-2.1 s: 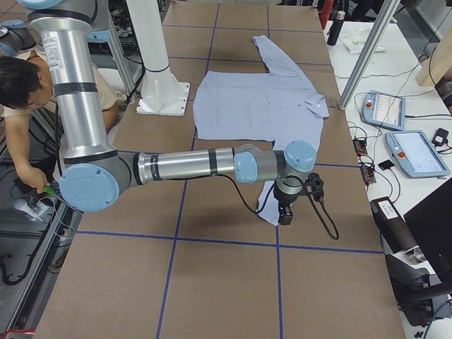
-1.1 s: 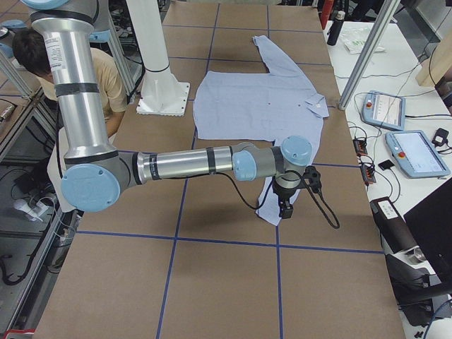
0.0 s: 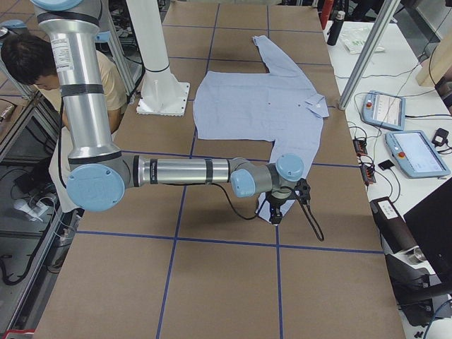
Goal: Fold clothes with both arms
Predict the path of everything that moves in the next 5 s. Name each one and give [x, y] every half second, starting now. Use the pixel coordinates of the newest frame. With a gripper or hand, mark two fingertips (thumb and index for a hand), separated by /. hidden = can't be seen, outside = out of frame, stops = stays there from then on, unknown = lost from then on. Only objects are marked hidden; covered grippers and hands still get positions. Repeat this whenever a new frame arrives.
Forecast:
green-handled reacher tool: hidden hidden hidden hidden hidden hidden [64, 230] [64, 229] [80, 220] [89, 209] [90, 210]
robot's right gripper: [270, 196]/[271, 217] [271, 195]/[267, 213] [270, 201]/[263, 218] [267, 201]/[260, 217] [265, 203]/[258, 218] [263, 206]/[257, 219] [261, 209]/[258, 217] [262, 209]/[262, 209] [273, 181]/[273, 182] [291, 138]/[291, 138] [287, 101]/[287, 101]

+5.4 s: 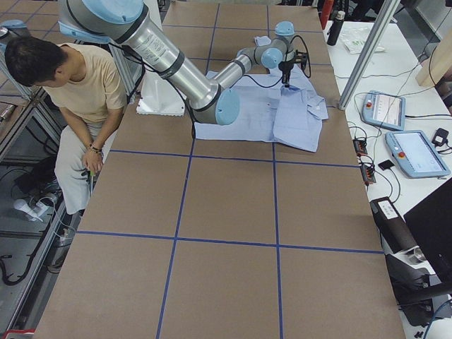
green-handled reacher tool: [90, 210] [91, 209] [92, 208] [92, 208] [88, 210] [84, 213] [81, 216] [80, 216] [86, 214] [91, 211] [81, 218]
robot's left gripper: outside outside outside outside outside [270, 9]/[267, 13] [269, 25]/[268, 29] [265, 30]/[266, 34] [260, 31]/[261, 35] [257, 35]/[259, 38] [257, 37]/[257, 40]
robot's right gripper: [287, 87]/[287, 87] [286, 82]/[286, 82] [285, 79]/[285, 80] [285, 77]/[284, 80] [288, 60]/[285, 71] [289, 61]/[283, 74] [283, 69]/[278, 83] stops

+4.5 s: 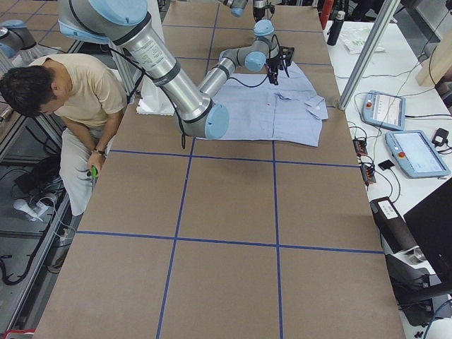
green-handled reacher tool: [92, 210] [80, 219] [75, 222] [79, 219] [68, 224] [66, 224] [83, 212] [94, 205] [93, 205] [93, 202] [92, 199]
hand on the left: [90, 168]/[95, 176] [83, 167]/[88, 175] [79, 167]/[84, 175] [81, 168]/[87, 176] [81, 169]/[87, 176] [82, 170]/[89, 176] [87, 168]/[93, 175] [89, 167]/[95, 174] [89, 167]/[95, 173] [87, 166]/[93, 172] [83, 164]/[90, 171]
hand on the right: [89, 167]/[95, 175] [82, 165]/[88, 174] [78, 165]/[84, 174] [79, 166]/[87, 175] [79, 167]/[86, 175] [80, 167]/[87, 175] [84, 165]/[91, 173] [85, 164]/[93, 171] [85, 163]/[93, 170] [83, 162]/[90, 170] [81, 161]/[88, 170]
robot's left gripper: [257, 35]/[258, 39] [257, 38]/[257, 40] [257, 39]/[257, 39] [263, 39]/[263, 39] [282, 37]/[283, 37] [289, 40]/[289, 40] [283, 65]/[283, 65] [283, 77]/[283, 77] [278, 83]/[278, 83] [278, 89]/[278, 89] [279, 88]/[282, 87]
robot's right gripper: [281, 71]/[277, 85] [281, 71]/[277, 85] [281, 71]/[277, 85] [280, 75]/[275, 89] [285, 86]/[279, 101] [292, 107]/[287, 122] [287, 118]/[282, 133] [287, 120]/[281, 135] [287, 123]/[281, 138] [281, 129]/[275, 144] [276, 129]/[269, 145]

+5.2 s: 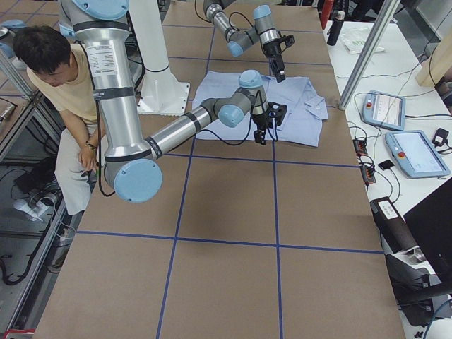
green-handled reacher tool: [92, 198] [73, 193] [54, 189] [47, 187] [51, 188] [54, 189] [53, 186] [51, 181] [48, 169] [45, 157] [47, 157]
hand on the left: [82, 164]/[88, 170] [82, 164]/[87, 171] [81, 163]/[87, 171] [81, 163]/[86, 171] [82, 163]/[87, 171] [82, 163]/[87, 171] [83, 161]/[87, 170] [84, 160]/[88, 168] [83, 156]/[86, 164] [82, 152]/[85, 160] outside
hand on the right: [80, 161]/[86, 169] [80, 161]/[86, 170] [81, 162]/[87, 171] [81, 161]/[87, 171] [82, 161]/[86, 170] [82, 160]/[86, 170] [82, 159]/[86, 168] [83, 157]/[87, 166] [81, 155]/[84, 164] [79, 153]/[80, 161] [80, 151]/[80, 160]
robot's left gripper: [280, 83]/[283, 80] [276, 65]/[278, 62] [277, 58]/[277, 56] [277, 57]/[276, 55] [275, 56]/[275, 54] [275, 56]/[275, 54] [275, 55]/[275, 54] [275, 55]/[275, 53] [274, 56]/[274, 54] [256, 61]/[257, 61] [222, 66]/[225, 67]
robot's right gripper: [271, 128]/[264, 144] [249, 118]/[240, 132] [222, 111]/[210, 123] [211, 123]/[199, 133] [210, 128]/[199, 136] [209, 130]/[198, 138] [206, 132]/[196, 140] [204, 135]/[197, 140] [200, 134]/[200, 135] stops

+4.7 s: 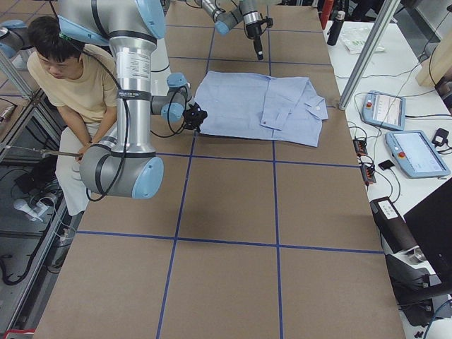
green-handled reacher tool: [44, 152] [50, 160] [55, 169] [57, 170] [58, 169] [58, 167] [59, 161] [58, 156] stops
hand on the left: [82, 150]/[84, 158] outside outside outside outside outside [51, 155]/[44, 159] [53, 153]/[46, 157] [57, 151]/[49, 155] stops
robot's left gripper: [243, 61]/[245, 61] [215, 68]/[218, 71] [205, 70]/[209, 74] [206, 69]/[210, 73] [205, 70]/[209, 74] [206, 70]/[209, 74] [206, 71]/[210, 75] [207, 72]/[209, 75] [208, 73]/[210, 75] [211, 74]/[211, 74] [208, 67]/[208, 67]

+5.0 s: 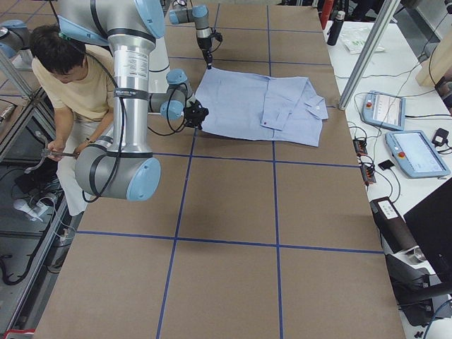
light blue shirt: [259, 107] [250, 103] [240, 99] [245, 99] [253, 100] [259, 101] [261, 101] [263, 102] [266, 103] stops
green-handled reacher tool: [58, 154] [52, 161] [46, 167] [46, 167] [47, 165] [48, 164] [48, 168] [47, 172] [44, 175] [46, 180] [47, 185]
hand on the left: [57, 151]/[51, 157] outside outside outside outside [80, 160]/[86, 168] [81, 161]/[86, 168] [82, 161]/[86, 168] stops
hand on the right: [75, 151]/[76, 158] outside outside outside outside [79, 159]/[84, 167] [81, 160]/[85, 167] [81, 160]/[85, 167] stops
robot's left gripper: [209, 68]/[209, 68] [195, 57]/[195, 57] [188, 51]/[188, 51] [201, 47]/[201, 47] [214, 43]/[214, 43] [229, 41]/[229, 41] [248, 51]/[248, 51] [266, 60]/[266, 60] [272, 61]/[272, 61] [277, 65]/[277, 65] [280, 68]/[282, 68]
robot's right gripper: [200, 128]/[200, 128] [191, 121]/[191, 121] [186, 117]/[186, 117] [201, 109]/[201, 110] [220, 103]/[219, 103] [239, 100]/[238, 101] [254, 111]/[254, 112] [274, 117]/[273, 118] [284, 120]/[284, 120] [290, 126]/[290, 126] [295, 128]/[294, 129]

